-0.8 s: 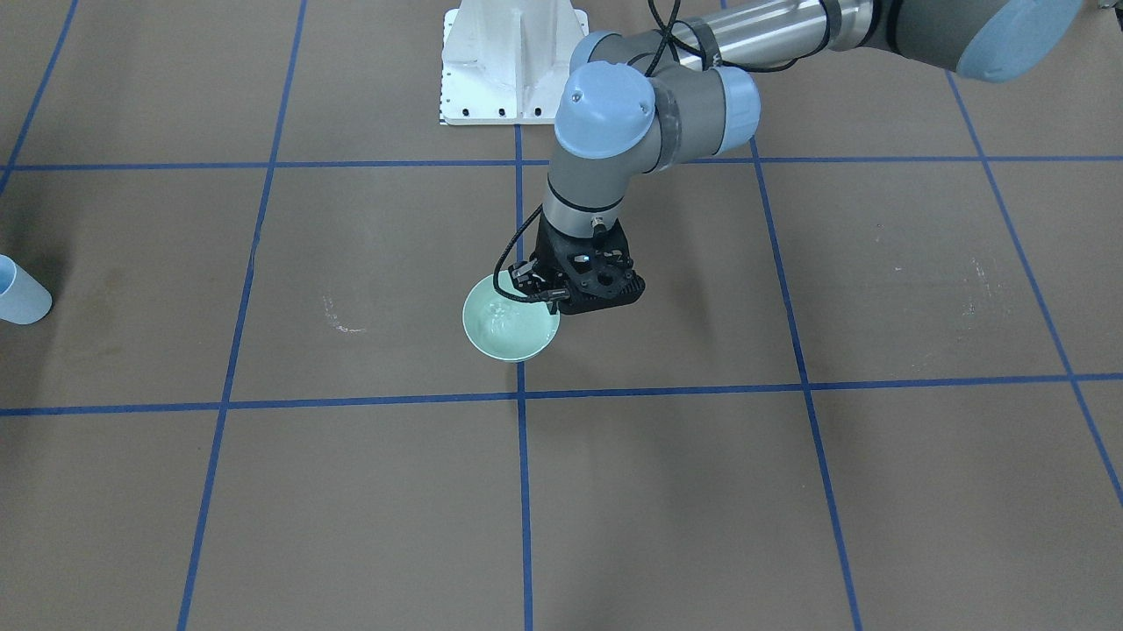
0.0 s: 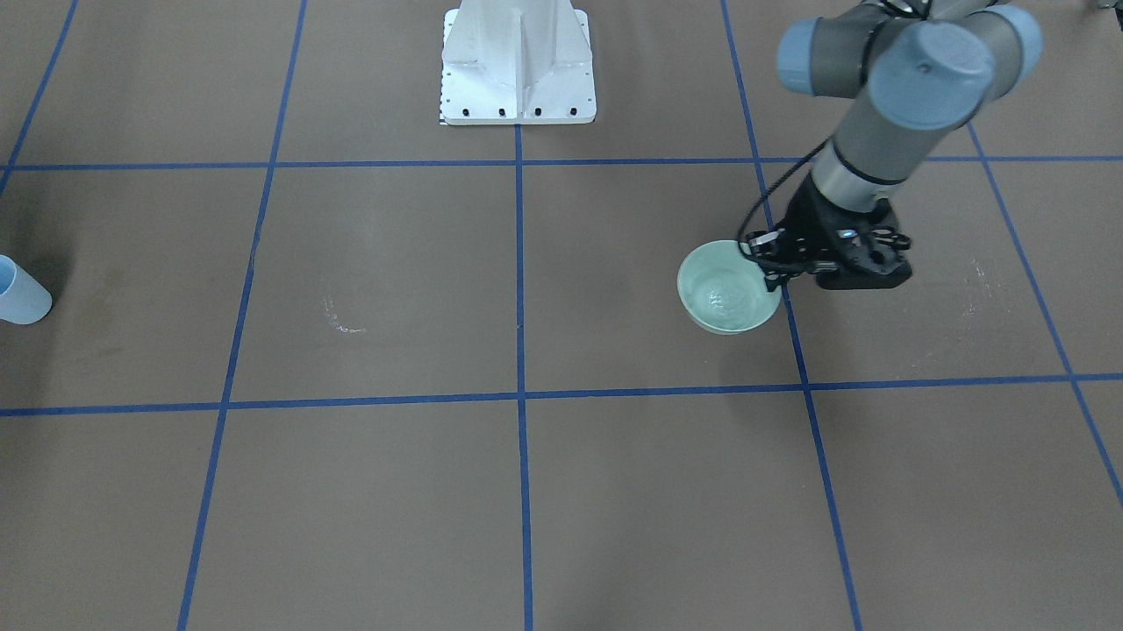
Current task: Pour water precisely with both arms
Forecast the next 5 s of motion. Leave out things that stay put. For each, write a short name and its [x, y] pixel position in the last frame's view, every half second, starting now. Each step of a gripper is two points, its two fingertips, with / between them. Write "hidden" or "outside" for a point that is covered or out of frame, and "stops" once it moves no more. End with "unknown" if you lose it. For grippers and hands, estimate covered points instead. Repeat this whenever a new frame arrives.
pale green bowl: [728, 287] [858, 257] [878, 262] [886, 270] stops
robot's left gripper: [837, 271]/[835, 271] [900, 255]/[899, 255] [920, 269]/[919, 269] [940, 270]/[910, 266] [1001, 273]/[946, 268] outside/[1076, 273] outside outside outside outside outside

